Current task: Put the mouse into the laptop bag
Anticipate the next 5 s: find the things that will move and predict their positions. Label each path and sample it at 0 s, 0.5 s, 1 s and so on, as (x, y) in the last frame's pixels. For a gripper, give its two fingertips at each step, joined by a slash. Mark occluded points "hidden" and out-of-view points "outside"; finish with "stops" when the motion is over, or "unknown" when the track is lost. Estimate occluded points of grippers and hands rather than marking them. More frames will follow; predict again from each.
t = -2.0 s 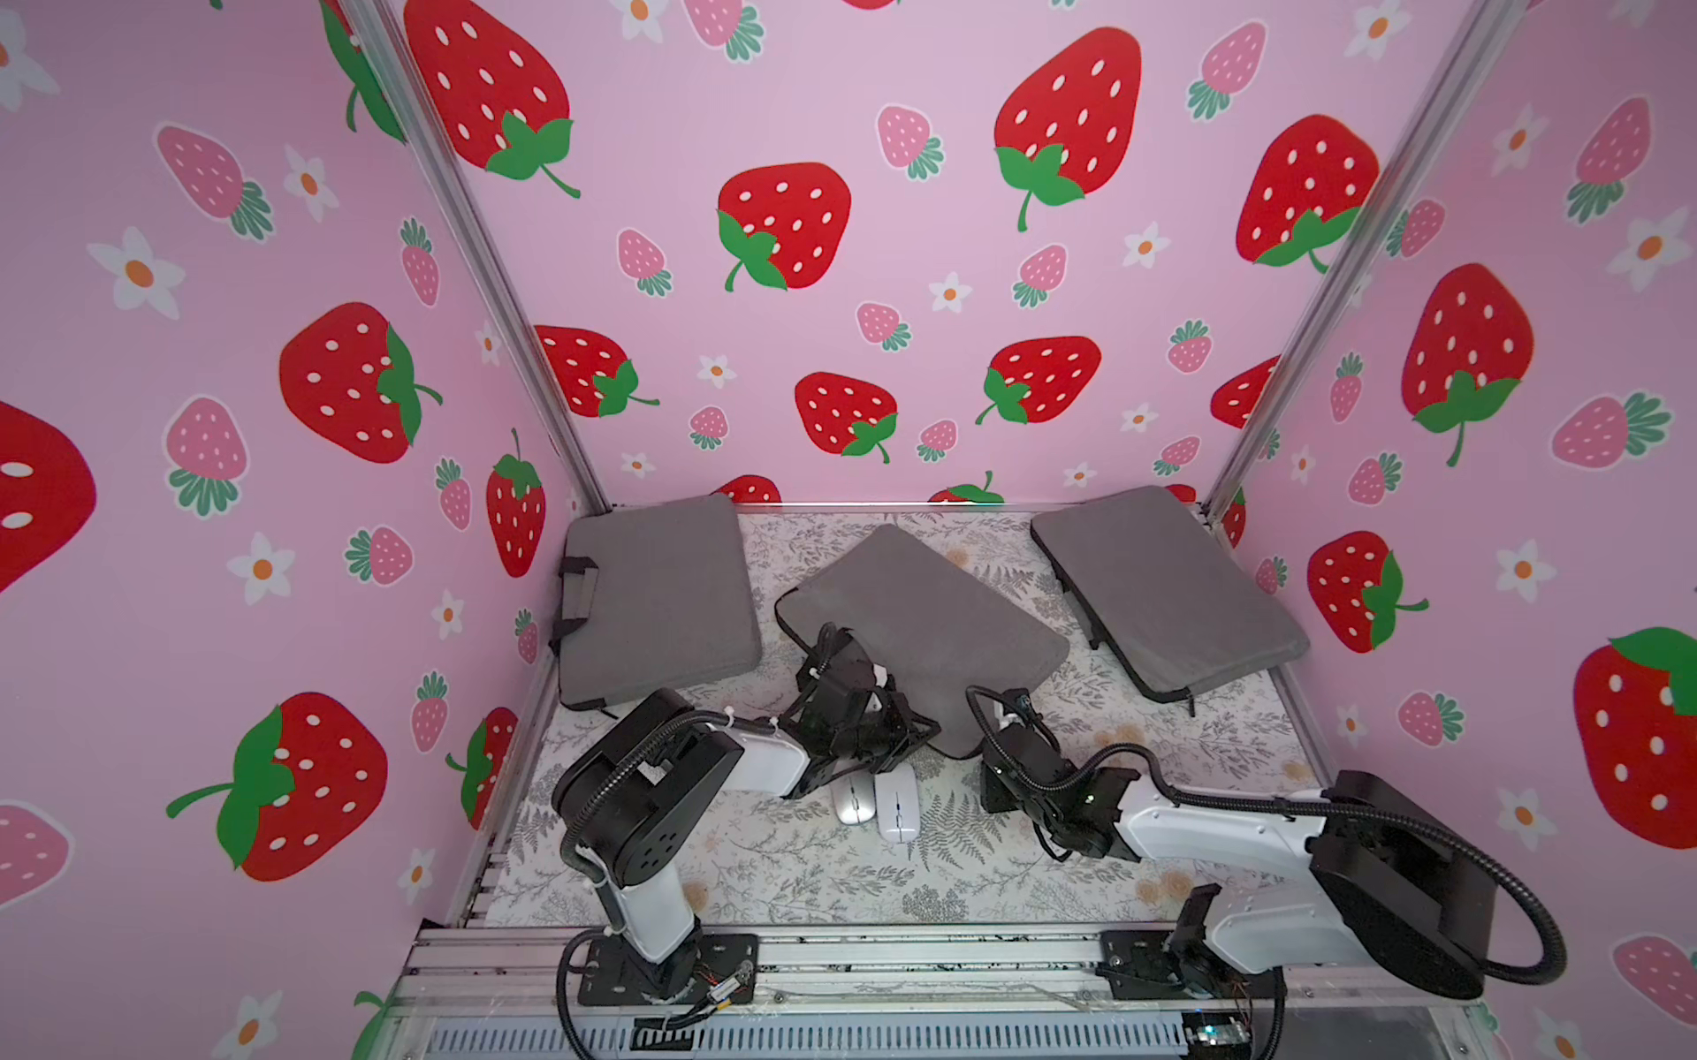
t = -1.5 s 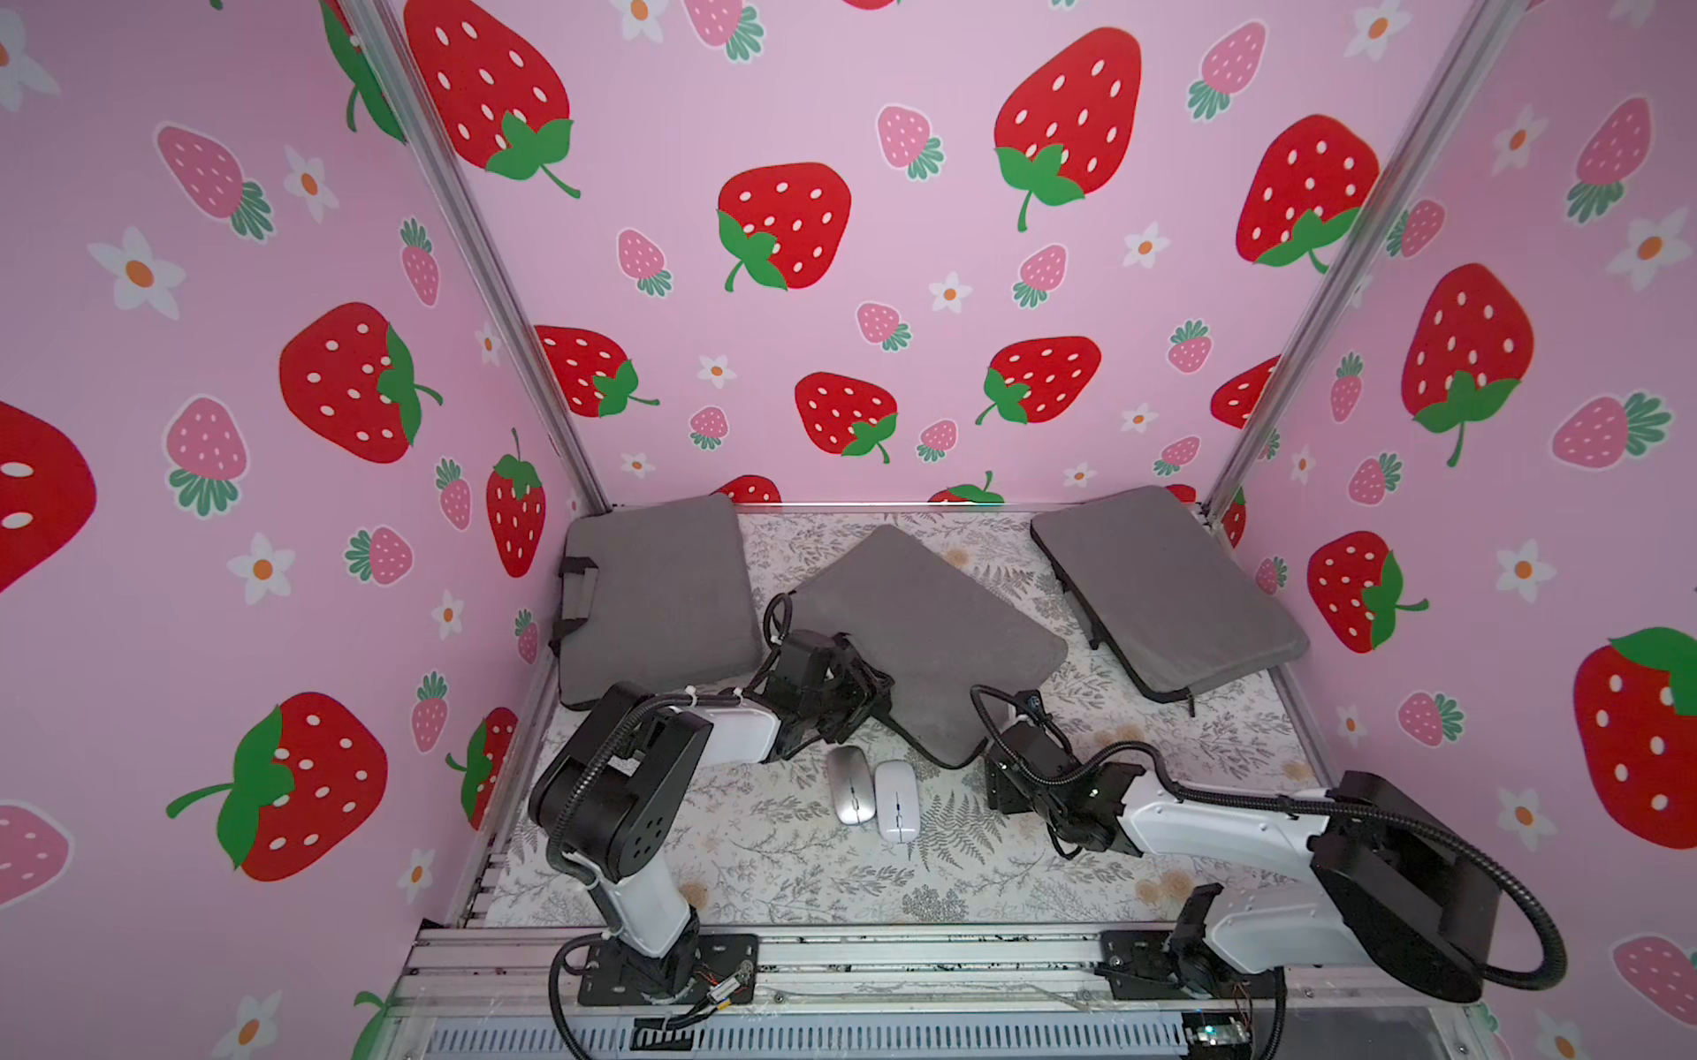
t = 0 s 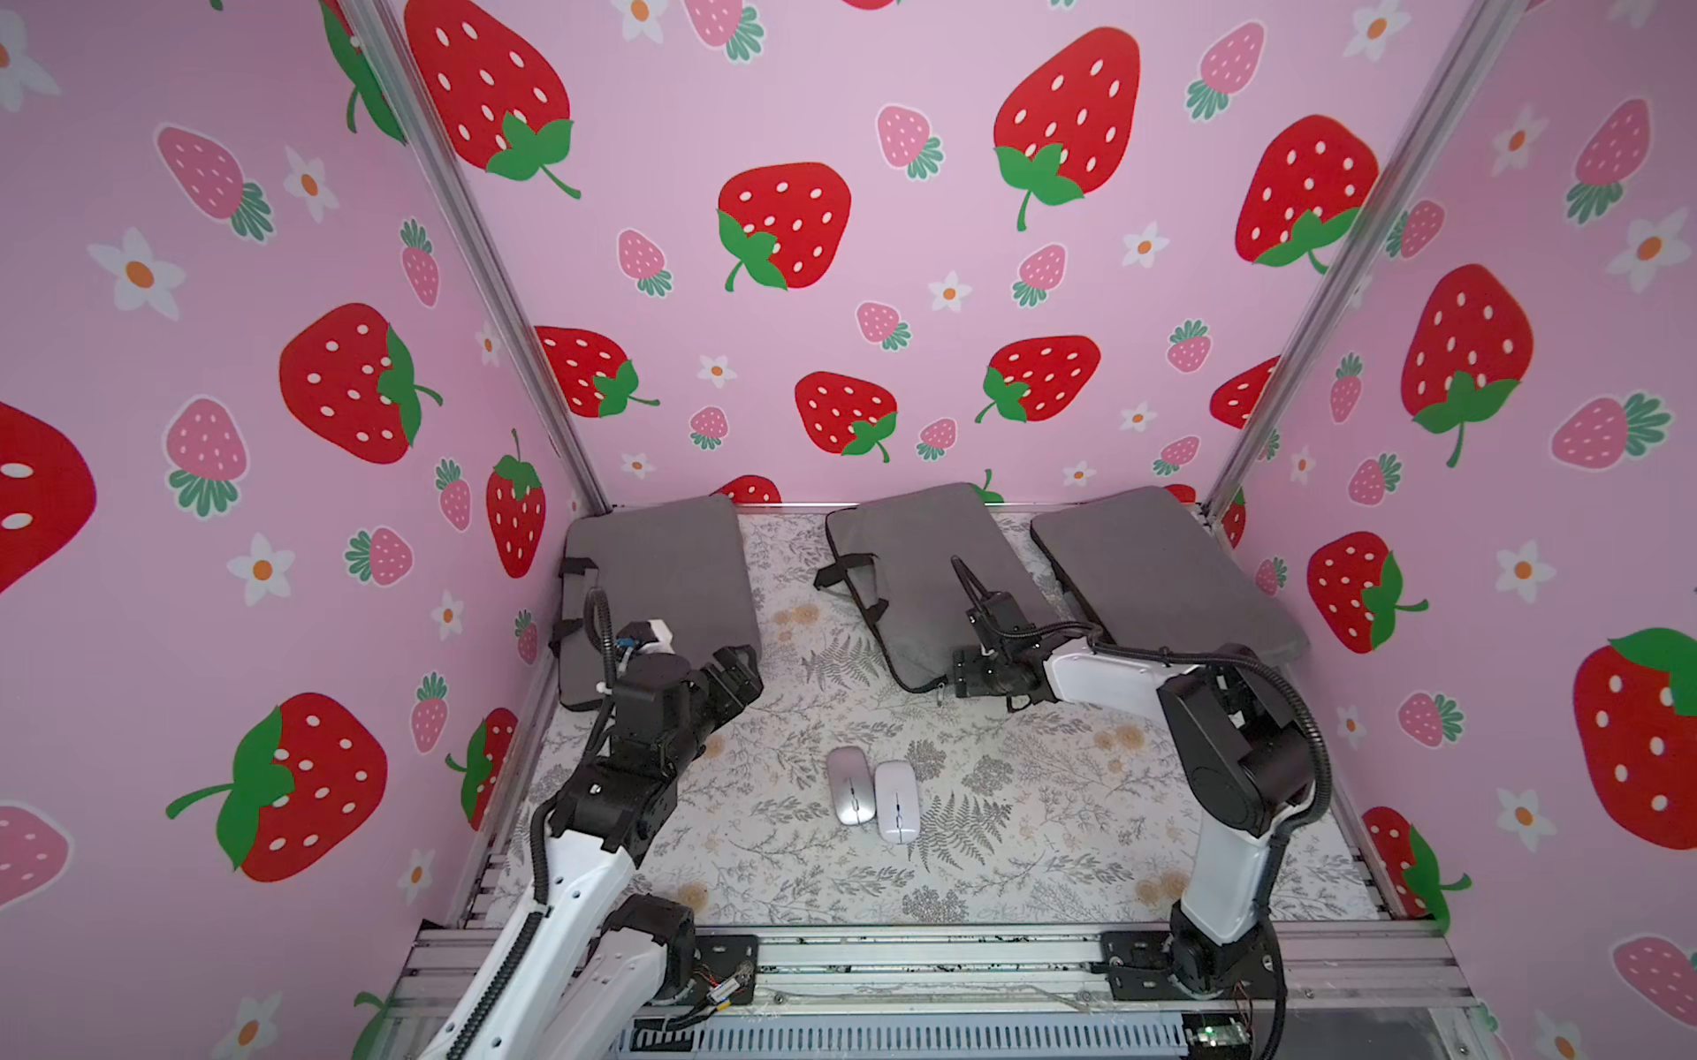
grey laptop bag with black handles: (658, 596) (660, 591) (662, 585) (721, 585) (744, 593) (745, 599) stops
robot's left gripper: (705, 684)/(752, 649) (674, 740)/(698, 695) (676, 677)/(687, 649) (745, 664)/(749, 656) (794, 669)/(831, 629) (655, 755)/(685, 700) (671, 734)/(697, 685) (673, 729)/(698, 681) (688, 725)/(697, 705) (688, 725)/(698, 705) (670, 741)/(696, 691)
robot's right gripper: (960, 671)/(1005, 670) (970, 704)/(1028, 697) (971, 730)/(1031, 723) (951, 738)/(1009, 730) (913, 724)/(966, 714) (792, 746)/(833, 715) (759, 731)/(792, 697) (743, 725)/(766, 697) (720, 737)/(741, 710) (726, 722)/(728, 720) (793, 727)/(794, 726)

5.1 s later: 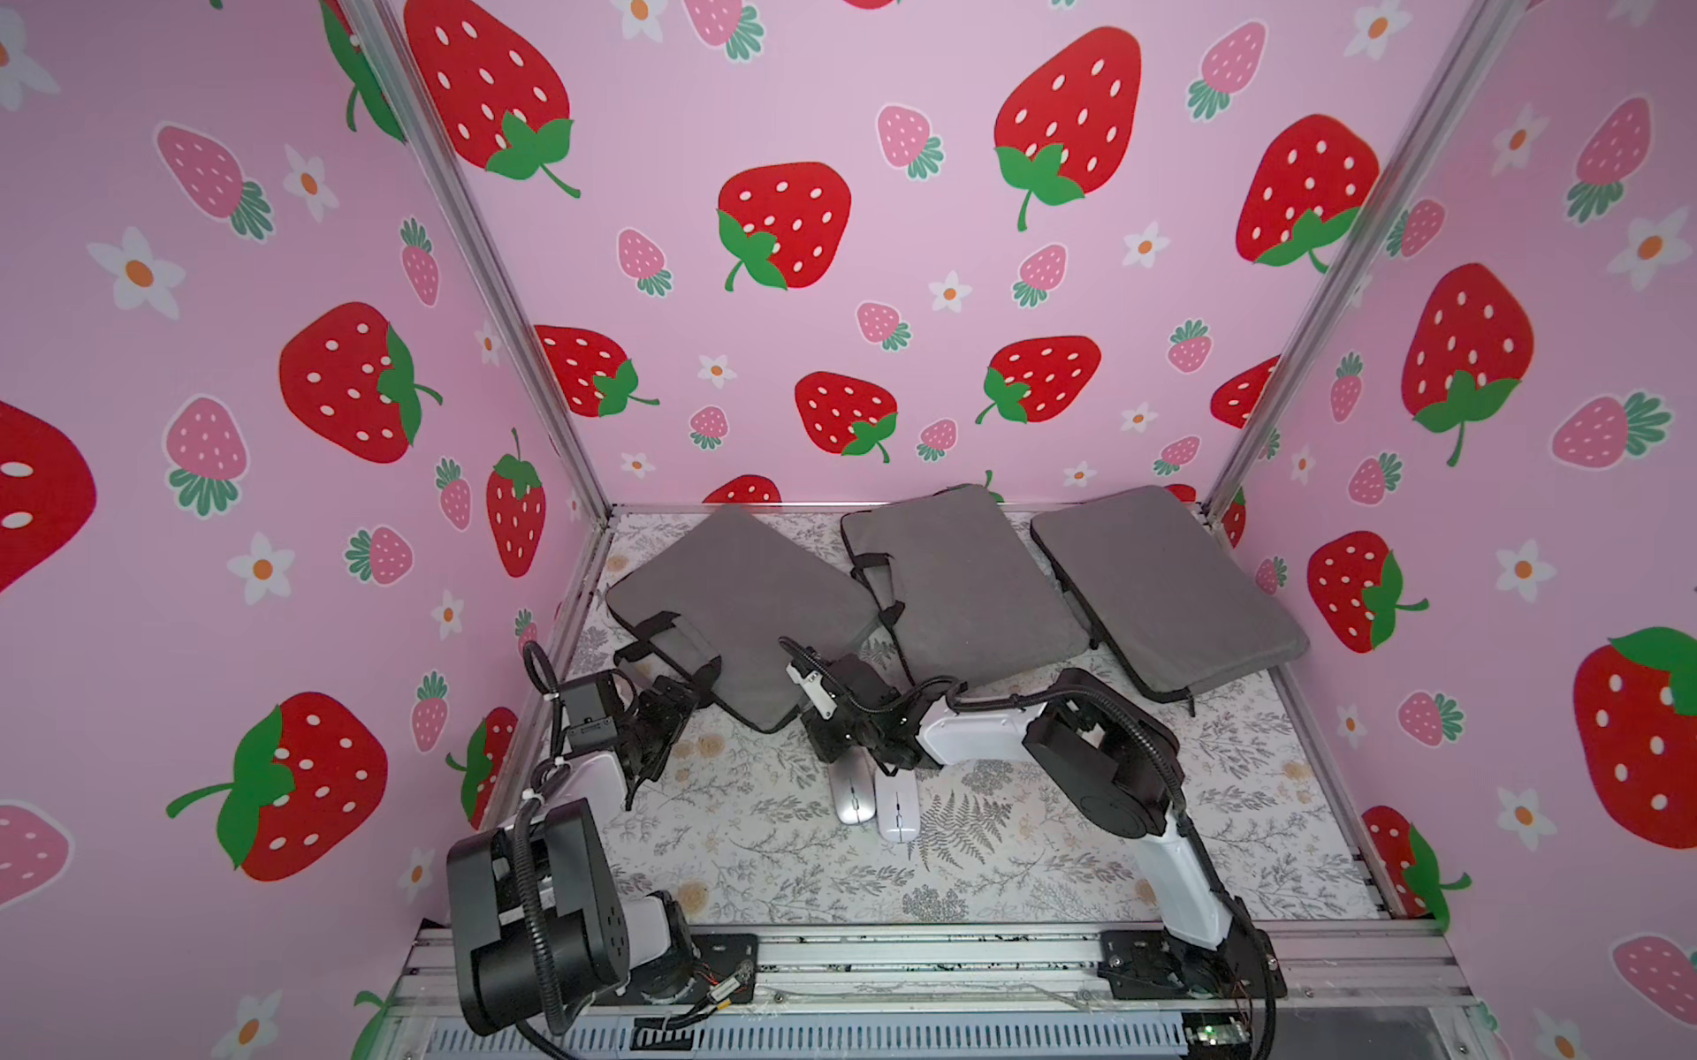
grey laptop bag with black handles: (740, 609) (745, 604) (748, 607) (734, 629) (719, 653) (719, 655) (721, 644) (719, 644) (720, 642) (731, 640) (741, 634)
robot's left gripper: (671, 741)/(696, 691) (700, 688)/(718, 650) (727, 664)/(728, 663) (710, 717)/(710, 715) (677, 785)/(700, 725) (675, 782)/(694, 726) (673, 768)/(692, 717) (654, 792)/(671, 738) (670, 760)/(671, 756) (670, 754)/(671, 751) (667, 772)/(669, 762)
robot's right gripper: (807, 718)/(808, 716) (851, 690)/(852, 689) (829, 725)/(831, 724) (812, 753)/(813, 751) (862, 667)/(864, 666) (873, 641)/(875, 640) (872, 635)/(874, 634) (872, 627)/(874, 626) (854, 649)/(855, 649) (764, 742)/(766, 741) (762, 707)/(763, 706)

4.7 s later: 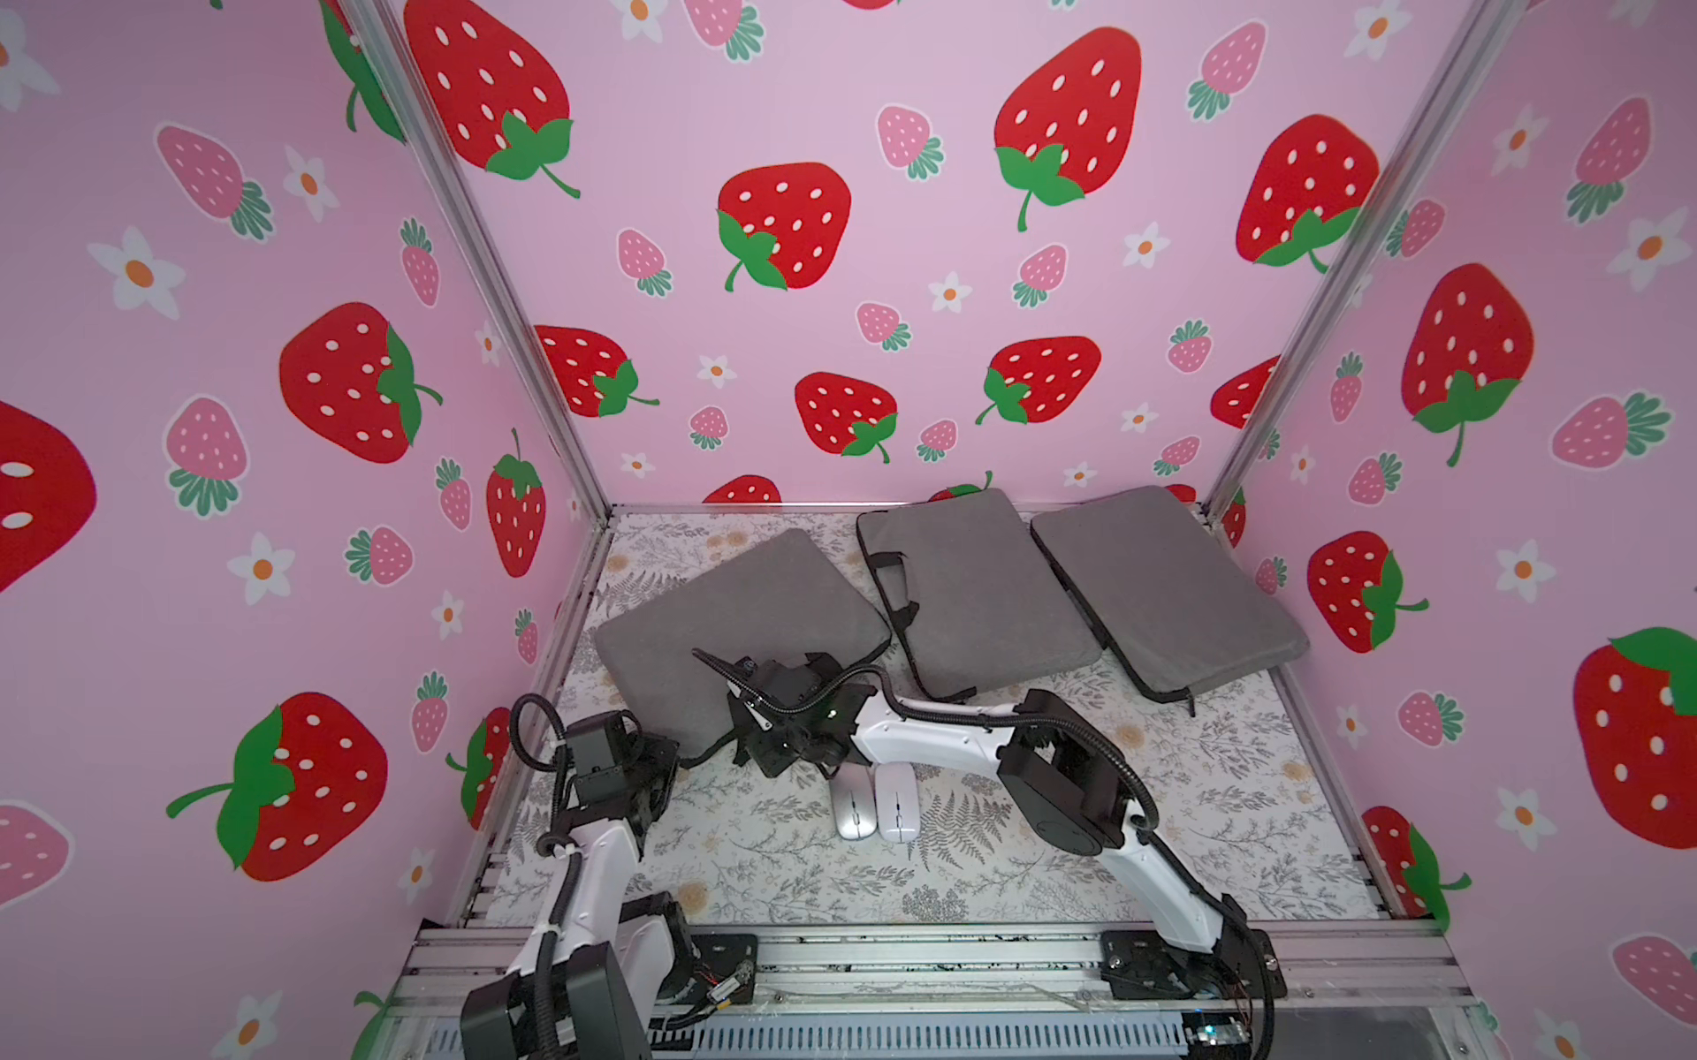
robot's left gripper: (668, 755)/(669, 752) (664, 803)/(675, 748) (675, 776)/(689, 720) (689, 734)/(693, 718) (687, 719)/(699, 677) (695, 679)/(695, 676) (691, 687)/(692, 683) (686, 703)/(686, 699) (686, 738)/(687, 734) (675, 759)/(677, 753) (664, 767)/(680, 720)
robot's right gripper: (756, 741)/(758, 740) (798, 666)/(799, 666) (849, 653)/(850, 652) (845, 658)/(846, 657) (842, 662)/(843, 662) (836, 677)/(837, 676) (793, 736)/(795, 734) (788, 774)/(790, 773) (793, 749)/(794, 748) (769, 764)/(771, 763) (747, 783)/(772, 764)

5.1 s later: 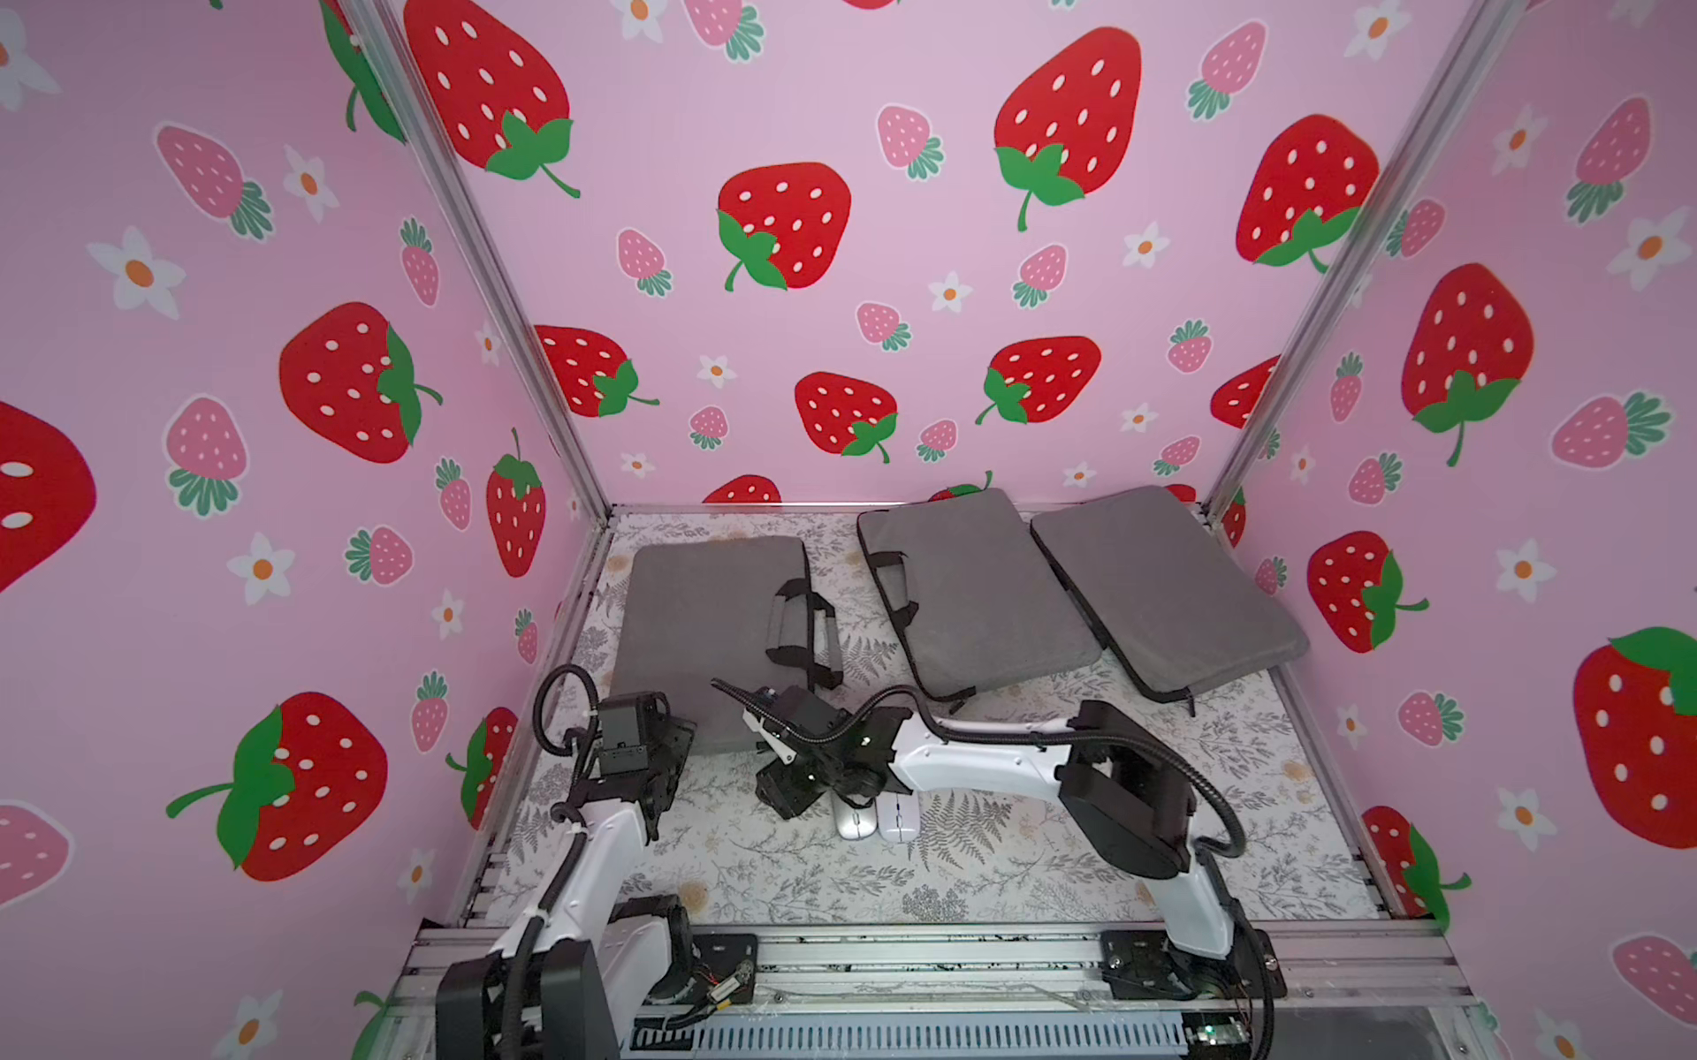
robot's left gripper: (661, 773)/(677, 725) (690, 663)/(718, 620) (745, 644)/(782, 628) (764, 642)/(793, 639) (775, 650)/(777, 650) (769, 642)/(772, 641) (779, 632)/(782, 631) (799, 624)/(801, 623) (815, 628)/(817, 627) stops
robot's right gripper: (758, 790)/(787, 768) (867, 763)/(919, 734) (889, 782)/(945, 761) (892, 809)/(944, 787) (877, 811)/(928, 790) (881, 790)/(925, 775) (887, 770)/(926, 759) (871, 698)/(906, 694) (840, 618)/(871, 622) (802, 582)/(833, 591) (798, 608)/(821, 617)

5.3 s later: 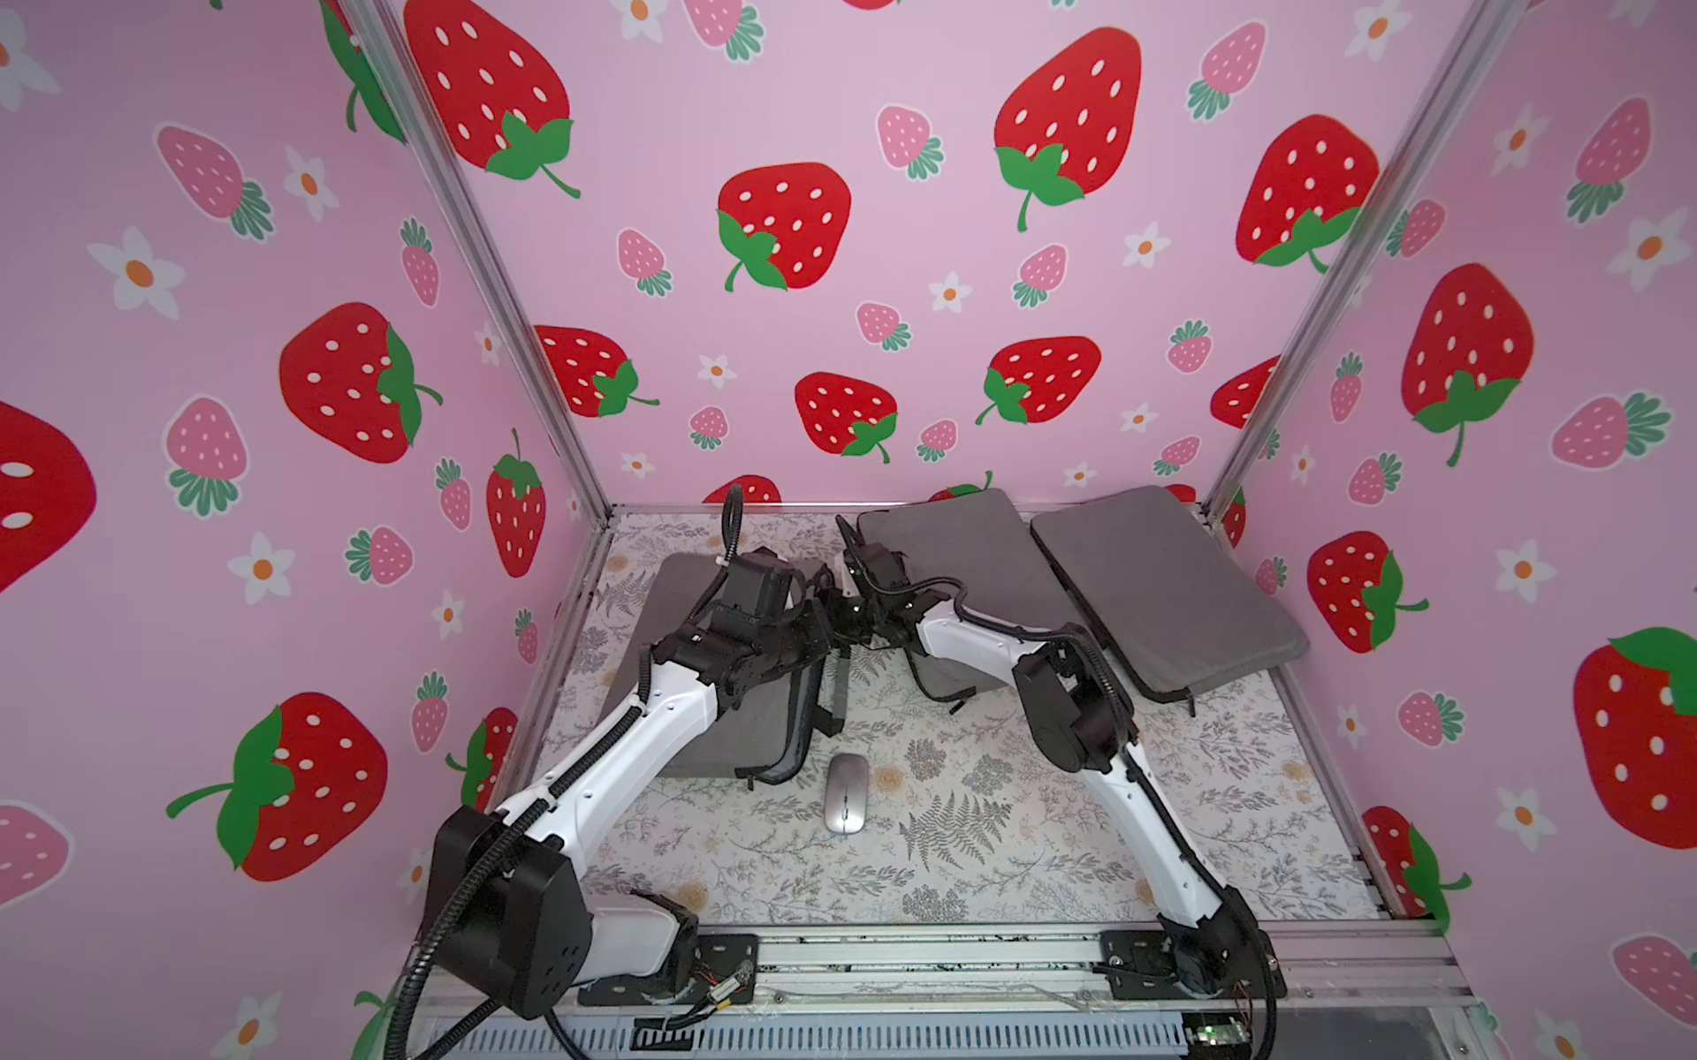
grey laptop bag with black handles: (719, 662) (719, 663) (719, 664) (719, 666) (721, 668) (721, 668) (723, 662) (732, 638) stops
robot's left gripper: (828, 631)/(830, 630) (828, 631)/(829, 631) (824, 630)/(826, 630) (824, 632)/(826, 631) (785, 651)/(820, 631) (707, 715)/(735, 678) (694, 798)/(719, 756) (698, 811)/(724, 768) stops
robot's right gripper: (794, 616)/(812, 623) (787, 622)/(808, 631) (795, 618)/(809, 623) (799, 627)/(825, 632) (870, 638)/(902, 640) (807, 697)/(840, 690) (795, 703)/(803, 702) (819, 626)/(839, 625) (827, 675)/(871, 661) (815, 742)/(859, 727) (786, 726)/(839, 711)

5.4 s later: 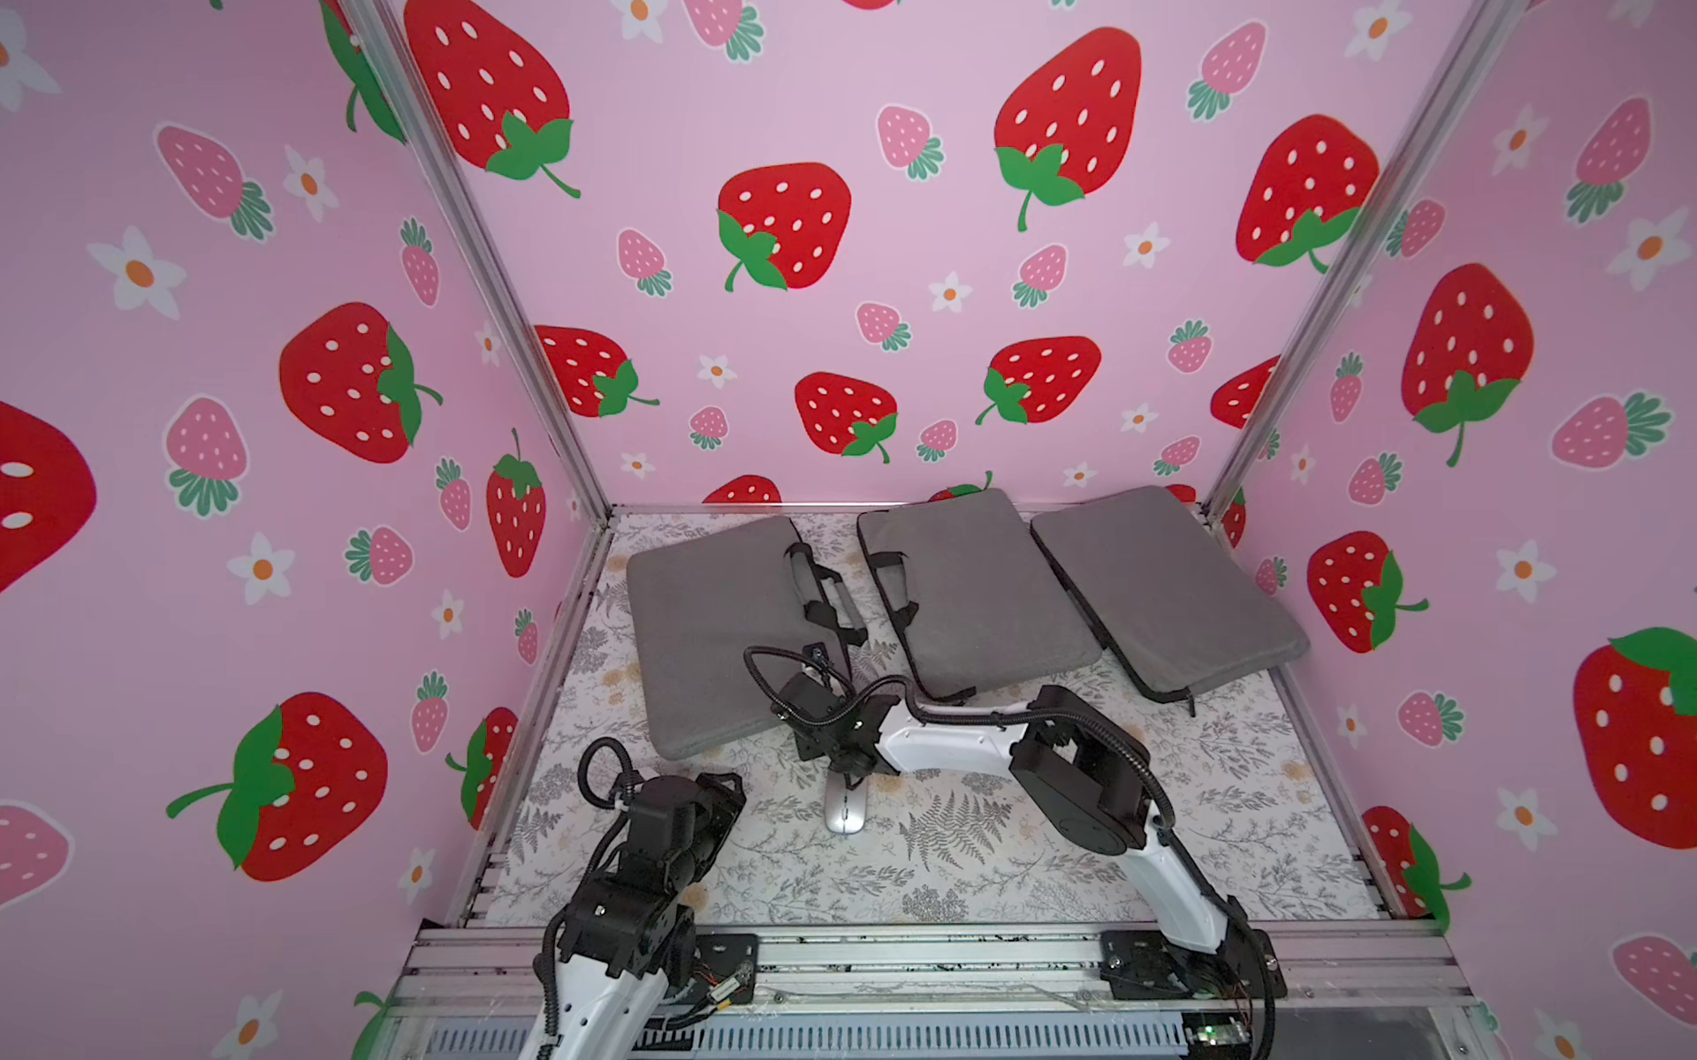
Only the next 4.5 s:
robot's left gripper: (716, 817)/(736, 778) (724, 808)/(742, 769) (731, 802)/(748, 765) (731, 800)/(749, 761) (740, 776)/(756, 734) (724, 784)/(737, 738) (723, 776)/(726, 763) (711, 769)/(712, 764) (713, 787)/(723, 730) (733, 793)/(739, 741)
robot's right gripper: (802, 720)/(834, 712) (818, 723)/(847, 716) (823, 724)/(846, 717) (822, 721)/(824, 720) (798, 761)/(800, 759) (784, 781)/(786, 779) (778, 790)/(779, 788) (818, 759)/(820, 758) (801, 735)/(803, 733) (757, 766)/(758, 764)

